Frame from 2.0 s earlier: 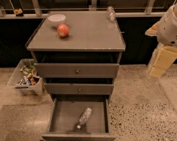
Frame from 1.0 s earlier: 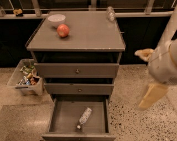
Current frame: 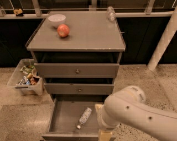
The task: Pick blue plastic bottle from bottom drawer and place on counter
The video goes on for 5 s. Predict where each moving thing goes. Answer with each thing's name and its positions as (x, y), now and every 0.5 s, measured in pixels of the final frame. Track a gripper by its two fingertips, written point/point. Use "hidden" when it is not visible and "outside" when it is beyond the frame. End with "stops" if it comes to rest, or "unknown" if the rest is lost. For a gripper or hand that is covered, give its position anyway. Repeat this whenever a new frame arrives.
robot gripper with yellow fingers: (96, 105)/(103, 140) (103, 122)/(110, 140) (105, 125)/(112, 140) (104, 117)/(112, 139) (102, 106)/(111, 134) (102, 106)/(111, 134) (103, 106)/(109, 133) (99, 107)/(106, 133) (95, 108)/(104, 132) (90, 108)/(100, 132) (82, 108)/(95, 131)

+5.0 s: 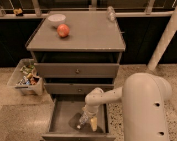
robot gripper with yellow fingers: (82, 108)/(95, 131) (81, 107)/(91, 131) (80, 106)/(90, 129) (79, 104)/(90, 125) (78, 101)/(90, 120) (78, 102)/(90, 121) (77, 105)/(88, 123) (77, 106)/(88, 124) (77, 108)/(88, 125) (78, 110)/(88, 125) (78, 111)/(87, 125)

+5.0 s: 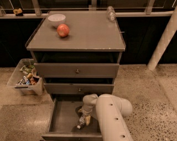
plastic bottle with blue label: (84, 118) (84, 118) (84, 118) (84, 117) (84, 114) (79, 104) (75, 99) (75, 101) (75, 104) (75, 108) (77, 112)
robot gripper with yellow fingers: (78, 111)/(87, 125) (80, 113)/(86, 124) (81, 115)/(85, 122) (81, 115)/(85, 122) (80, 112)/(85, 118) (76, 102)/(80, 108) (72, 97)/(76, 103) (72, 98)/(76, 104) (72, 102)/(75, 107) (72, 105)/(75, 111) (74, 109)/(77, 114)

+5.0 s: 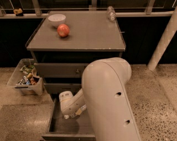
plastic bottle with blue label: (77, 112) (75, 106) (78, 102) (81, 98) (84, 93) (86, 85) (89, 72) (88, 70) (81, 58) (70, 40) (69, 31)
robot gripper with yellow fingers: (74, 109)/(77, 114) (73, 103)/(76, 109) (75, 99)/(80, 104) (78, 95)/(83, 99) (80, 90)/(86, 95) (83, 83)/(90, 88) (84, 69)/(93, 75) (84, 68)/(92, 74) (76, 55)/(86, 60) (64, 36)/(77, 40) (63, 27)/(77, 29)

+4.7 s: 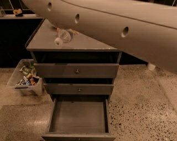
plastic bottle with blue label: (66, 34) (70, 29) (75, 23) (81, 21) (87, 18) (87, 15) (90, 17) (94, 22) (94, 27) (95, 29) (95, 29)
robot gripper with yellow fingers: (60, 30)/(74, 33) (65, 25)/(78, 28) (69, 19)/(83, 22) (75, 17)/(87, 20) (81, 15)/(92, 17) (81, 11)/(92, 14) (84, 13)/(96, 16) (88, 19)/(99, 22) (88, 24)/(100, 28) (88, 26)/(100, 29) (89, 26)/(101, 29)

